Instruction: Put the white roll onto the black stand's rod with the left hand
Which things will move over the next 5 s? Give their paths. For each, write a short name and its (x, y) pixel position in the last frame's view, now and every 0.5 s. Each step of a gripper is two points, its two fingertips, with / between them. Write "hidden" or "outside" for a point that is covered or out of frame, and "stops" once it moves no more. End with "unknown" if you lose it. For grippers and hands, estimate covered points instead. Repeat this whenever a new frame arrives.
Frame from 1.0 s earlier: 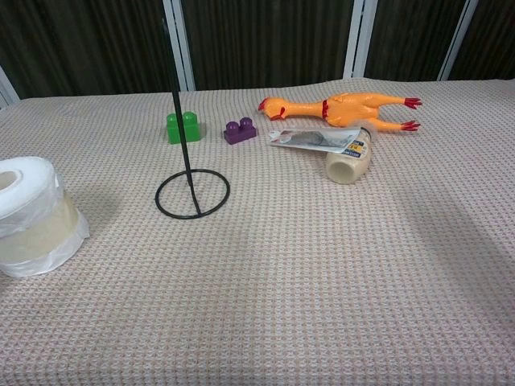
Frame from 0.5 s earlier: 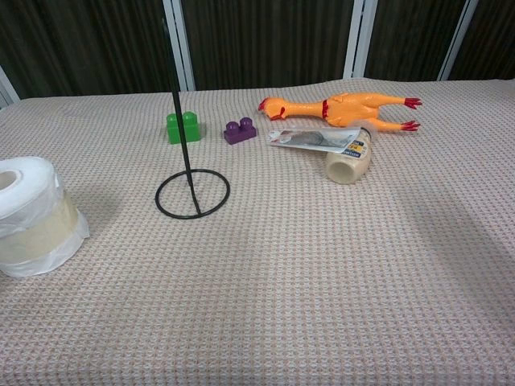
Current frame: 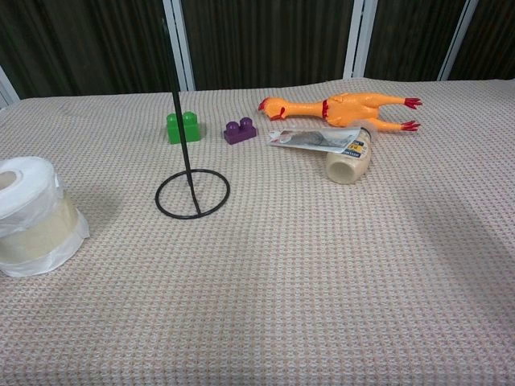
white toilet paper roll: (27, 216) (30, 215) (34, 212) (21, 153) (0, 68) hidden (122, 0) (145, 0) (161, 4) (172, 37) (186, 164)
left gripper: outside (4, 218)/(6, 153) (10, 210)/(13, 155) (10, 199)/(16, 158) outside outside outside outside outside outside outside

